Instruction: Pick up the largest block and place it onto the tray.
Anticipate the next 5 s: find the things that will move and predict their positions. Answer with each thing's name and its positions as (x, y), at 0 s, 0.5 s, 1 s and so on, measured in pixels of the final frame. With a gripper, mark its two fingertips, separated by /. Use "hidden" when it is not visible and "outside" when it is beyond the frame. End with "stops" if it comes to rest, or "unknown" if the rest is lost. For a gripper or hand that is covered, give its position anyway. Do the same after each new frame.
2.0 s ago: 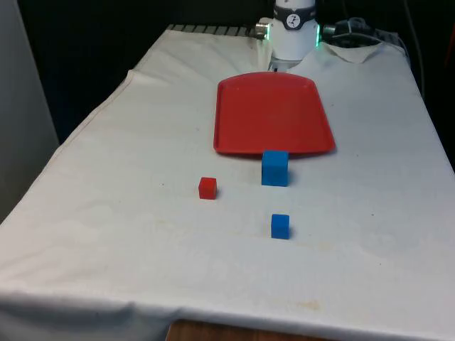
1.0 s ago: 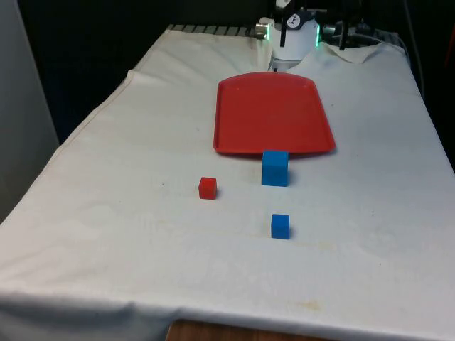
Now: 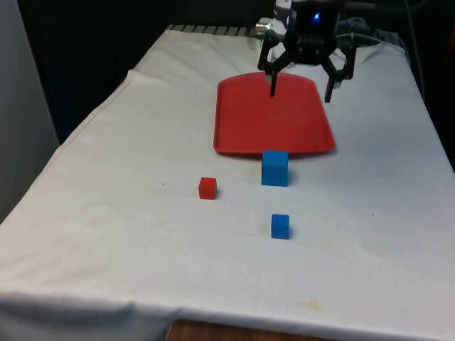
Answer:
large blue block: (275, 168) (275, 168) (275, 168) (275, 168) (275, 168) (275, 168) (275, 168) (275, 164) (274, 157) (274, 151) (274, 134)
black two-finger gripper: (272, 96)/(327, 102) (264, 114)/(318, 121) (261, 129)/(314, 136) (259, 142)/(310, 146) (255, 155)/(305, 159) (253, 162)/(303, 166) (250, 165)/(299, 169) (251, 164)/(295, 168) (254, 161)/(293, 164) (257, 158)/(290, 160) (258, 141)/(290, 143)

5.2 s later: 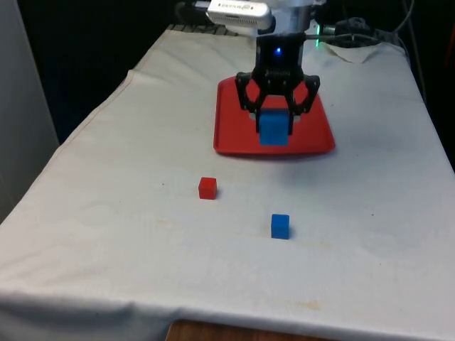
large blue block: (274, 126) (274, 104) (274, 90) (273, 81) (273, 77) (274, 84) (274, 93) (273, 102) (271, 114) stops
black two-finger gripper: (257, 132)/(290, 134) (257, 110)/(290, 112) (258, 95)/(290, 97) (257, 86)/(289, 88) (256, 83)/(287, 84) (259, 90)/(288, 90) (259, 99)/(287, 99) (257, 105)/(287, 105) (250, 107)/(288, 109) (249, 107)/(290, 108) (251, 97)/(293, 97)

